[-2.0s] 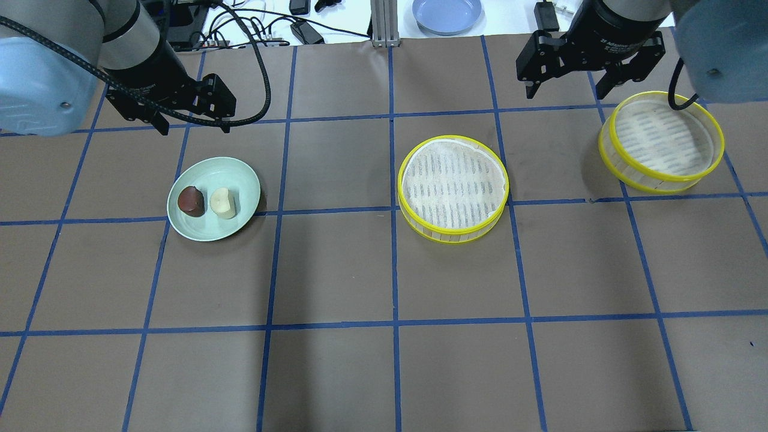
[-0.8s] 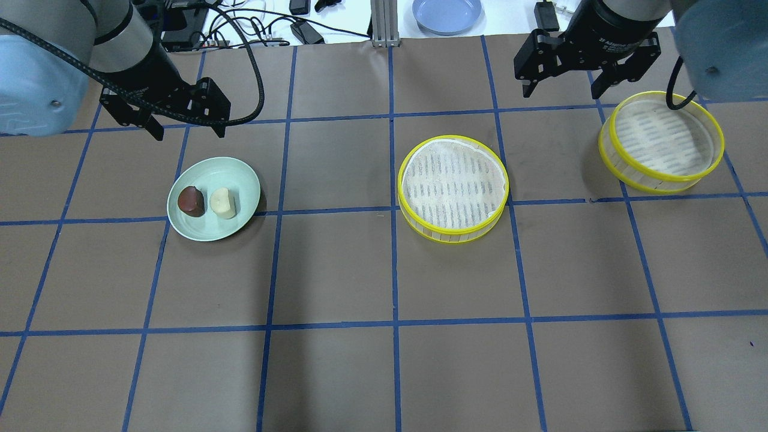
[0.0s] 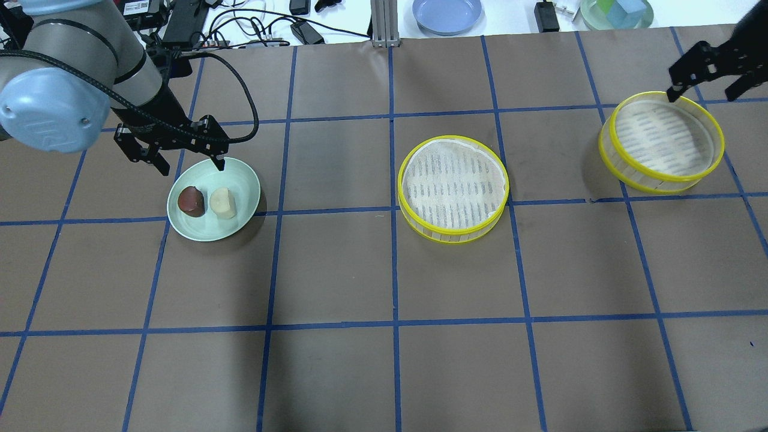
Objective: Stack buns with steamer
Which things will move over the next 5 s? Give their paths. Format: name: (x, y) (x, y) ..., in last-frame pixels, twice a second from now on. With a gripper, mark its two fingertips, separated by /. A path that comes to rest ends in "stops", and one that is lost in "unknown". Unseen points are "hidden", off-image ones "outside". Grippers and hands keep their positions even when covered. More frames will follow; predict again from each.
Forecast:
white bun: (223, 203) (223, 203) (224, 203) (224, 203) (230, 192) (254, 165) (313, 167) (398, 169) (414, 175) (414, 182) (413, 185)
yellow-rimmed steamer basket: (661, 142) (661, 142) (661, 142) (661, 142) (663, 143) (669, 146) (677, 137) (658, 121) (650, 117) (647, 115) (630, 109)
robot's left gripper: (172, 174)/(222, 169) (182, 195)/(226, 186) (198, 208)/(240, 196) (211, 213)/(248, 202) (225, 204)/(236, 200) (255, 167)/(260, 164) (342, 172)/(345, 170) (401, 172)/(405, 170) (415, 178)/(425, 171) (408, 188)/(443, 163) (406, 178)/(443, 151)
robot's right gripper: (679, 100)/(733, 99) (730, 129)/outside (720, 130)/(764, 123) (703, 136)/(742, 130) (707, 140)/(724, 137) (717, 136)/(720, 136) (729, 124)/(733, 123) (710, 111)/(714, 111) (701, 109)/(705, 108) stops

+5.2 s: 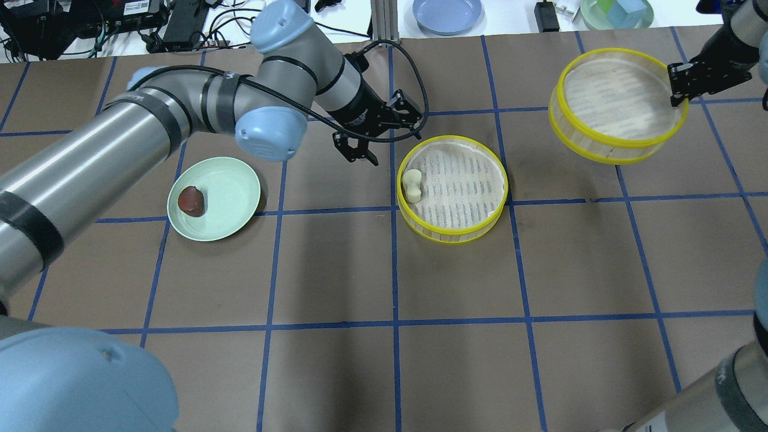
brown bun: (191, 200) (191, 200) (191, 200) (191, 200) (191, 200) (191, 200) (194, 198) (207, 186) (249, 162) (322, 140) (388, 139)
yellow-rimmed steamer basket: (618, 106) (557, 118) (507, 130) (486, 144) (465, 158) (454, 168) stops
robot's left gripper: (379, 162)/(417, 138) (273, 146)/(316, 138) (207, 166)/(250, 159) (178, 194)/(220, 184) (174, 201)/(215, 192) (175, 207)/(216, 200) (188, 210)/(210, 205) (207, 191)/(214, 189) (250, 162)/(256, 159) (326, 136)/(330, 132) (397, 142)/(402, 137)
robot's right gripper: (676, 103)/(680, 103) (590, 121)/(595, 121) (536, 151)/(541, 152) (520, 166)/(524, 167) (511, 168)/(515, 169) (510, 174)/(514, 175) (510, 178)/(515, 179) (501, 176)/(526, 180) (507, 145)/(557, 151) (549, 93)/(610, 99) (568, 81)/(638, 83)

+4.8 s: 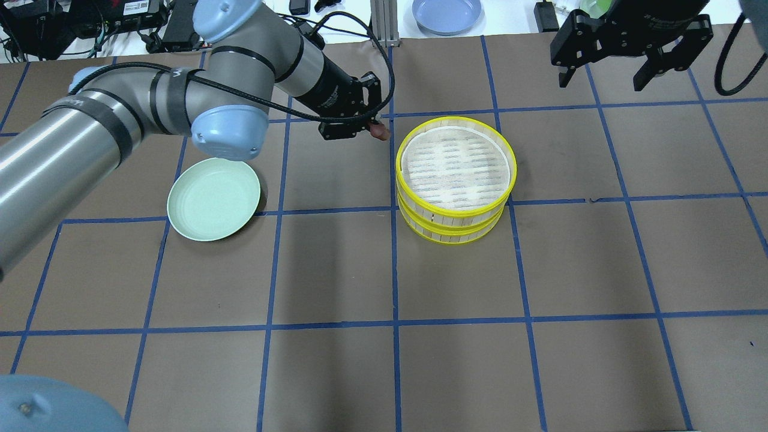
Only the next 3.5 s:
brown bun: (377, 130) (406, 155) (439, 158) (459, 160) (475, 163) (487, 166) stops
robot's left gripper: (375, 132)/(379, 128) (411, 162)/(423, 151) (407, 175)/(442, 140) (394, 158)/(432, 125) (309, 130)/(355, 117) (219, 120)/(269, 115) (169, 124)/(226, 123) (155, 129)/(215, 128)

